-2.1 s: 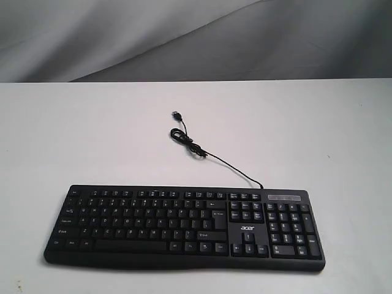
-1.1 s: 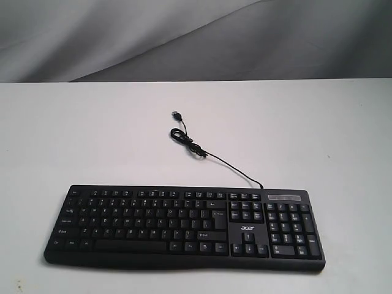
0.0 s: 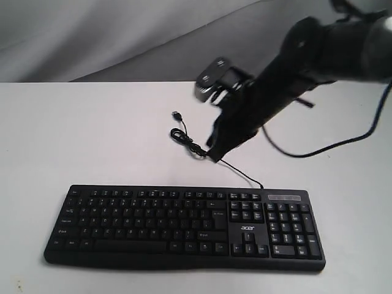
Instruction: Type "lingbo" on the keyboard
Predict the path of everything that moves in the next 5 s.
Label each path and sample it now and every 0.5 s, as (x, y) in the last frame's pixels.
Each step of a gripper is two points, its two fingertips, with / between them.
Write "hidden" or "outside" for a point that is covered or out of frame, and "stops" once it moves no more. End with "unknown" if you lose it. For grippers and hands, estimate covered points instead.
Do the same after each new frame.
robot's right gripper: (219, 142)/(219, 142) (154, 209)/(154, 209) (165, 216)/(165, 216) (167, 219)/(167, 219) (167, 221)/(167, 221) (168, 225)/(168, 225) (161, 207)/(161, 207) (151, 205)/(151, 205) (154, 210)/(154, 210) stops

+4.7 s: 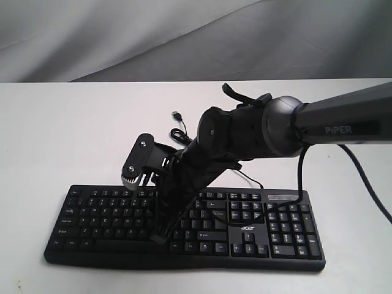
robot's right gripper: (155, 210)/(155, 210) (155, 209)/(155, 209) (144, 210)/(144, 210) (137, 230)/(137, 230) (137, 230)/(137, 230) (138, 231)/(138, 231) (139, 233)/(139, 233) (127, 213)/(127, 213) (125, 217)/(125, 217) (122, 217)/(122, 217) (124, 221)/(124, 221)

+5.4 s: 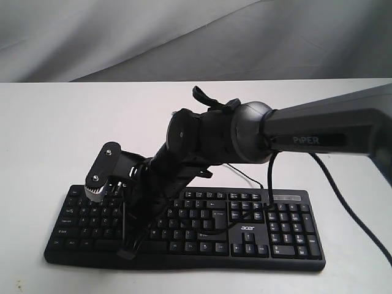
robot's right gripper: (121, 224)/(121, 224) (125, 230)/(125, 230) (127, 233)/(127, 233) (146, 210)/(146, 210) (165, 208)/(165, 208) (165, 208)/(165, 208) (165, 208)/(165, 208) (165, 208)/(165, 208) (166, 211)/(166, 211) (162, 192)/(162, 192) (186, 21)/(186, 21)

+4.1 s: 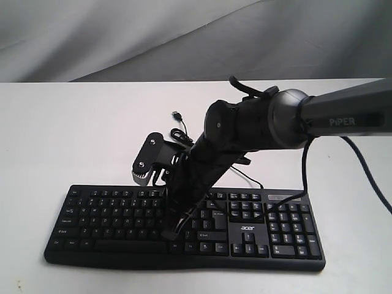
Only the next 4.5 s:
robot's right gripper: (166, 212)/(166, 212) (160, 169)/(160, 169) outside outside outside outside outside stops

